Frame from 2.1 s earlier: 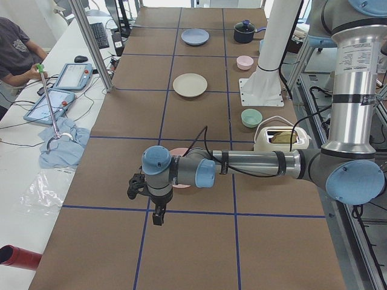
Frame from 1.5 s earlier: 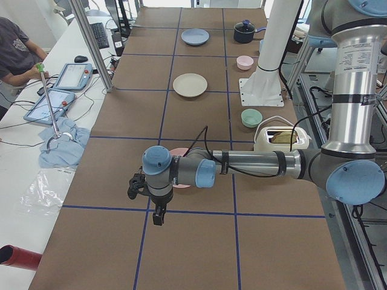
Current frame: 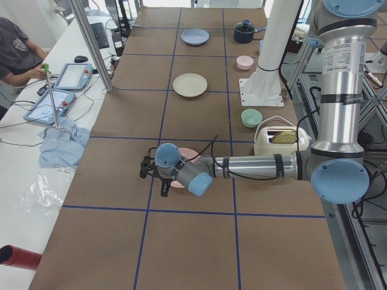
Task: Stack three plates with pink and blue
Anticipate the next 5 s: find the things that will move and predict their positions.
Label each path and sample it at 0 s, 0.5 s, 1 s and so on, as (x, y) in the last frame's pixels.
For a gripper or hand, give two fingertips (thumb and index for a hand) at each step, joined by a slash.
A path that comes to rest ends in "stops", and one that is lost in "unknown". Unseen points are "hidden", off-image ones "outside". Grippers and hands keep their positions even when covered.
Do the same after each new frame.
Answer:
pink plate: (183, 167) (183, 167) (183, 167) (183, 163) (184, 156) (183, 145) (179, 129) (175, 113) (182, 95) (187, 86) (190, 83)
robot's left gripper: (163, 192)/(168, 173) (177, 191)/(179, 174) (180, 190)/(181, 183) (181, 187)/(181, 186) (181, 175)/(181, 174) (179, 150)/(179, 149) (177, 136)/(177, 135) (177, 126)/(177, 125) (184, 107)/(184, 107) (188, 99)/(188, 99) (191, 96)/(191, 96)
robot's right gripper: (195, 7)/(195, 3) (194, 7)/(194, 3) (195, 8)/(195, 4) (195, 11)/(195, 7) (195, 16)/(194, 12) (192, 21)/(190, 17) (191, 31)/(189, 26) (191, 33)/(190, 28) (192, 34)/(191, 30) (193, 34)/(192, 33) (193, 35)/(193, 34)

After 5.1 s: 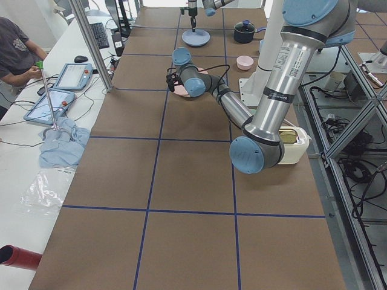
blue plate: (196, 37) (194, 36) (192, 35) (189, 33) (186, 31) (184, 42) (183, 56) (187, 69) (190, 80) stops
reacher stick with green handle: (49, 100) (52, 101) (55, 101) (56, 100) (57, 99) (55, 98) (53, 98) stops
robot's left gripper: (193, 95)/(193, 94) (198, 90)/(198, 89) (196, 90)/(196, 89) (196, 92)/(196, 91) (196, 95)/(194, 89) (189, 98)/(187, 85) (183, 107)/(183, 93) (179, 113)/(181, 99) (179, 115)/(181, 102) (176, 126)/(179, 113) (167, 146)/(173, 132)
robot's right gripper: (193, 35)/(192, 35) (192, 34)/(192, 34) (190, 32)/(189, 32) (188, 30)/(188, 30) (185, 29)/(185, 29) (182, 35)/(182, 35) (185, 56)/(185, 56) (190, 71)/(190, 70) (190, 73)/(190, 73) (184, 67)/(186, 65) (180, 54)/(181, 50)

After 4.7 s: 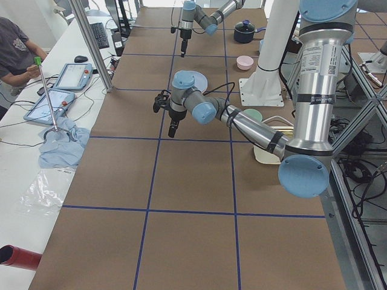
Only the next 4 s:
reacher stick with green handle: (48, 99) (52, 99) (57, 98) (57, 98) (49, 100) (49, 102) (50, 103) stops
hand on the left: (36, 65)/(41, 70) (39, 65)/(43, 70) (42, 66)/(45, 70) (42, 66)/(45, 69) (37, 66)/(43, 70) (38, 66)/(46, 71) (41, 67)/(49, 73) stops
robot's left gripper: (172, 134)/(177, 120) (162, 159)/(170, 144) (157, 196)/(168, 179) (159, 216)/(167, 196) (161, 219)/(169, 198) (170, 212)/(175, 191) stops
robot's right gripper: (182, 61)/(183, 59) (181, 44)/(180, 39) (188, 20)/(185, 14) (196, 14)/(193, 11) (197, 12)/(195, 8) (196, 11)/(195, 7) (196, 9)/(195, 4) (194, 4)/(194, 0) (194, 3)/outside

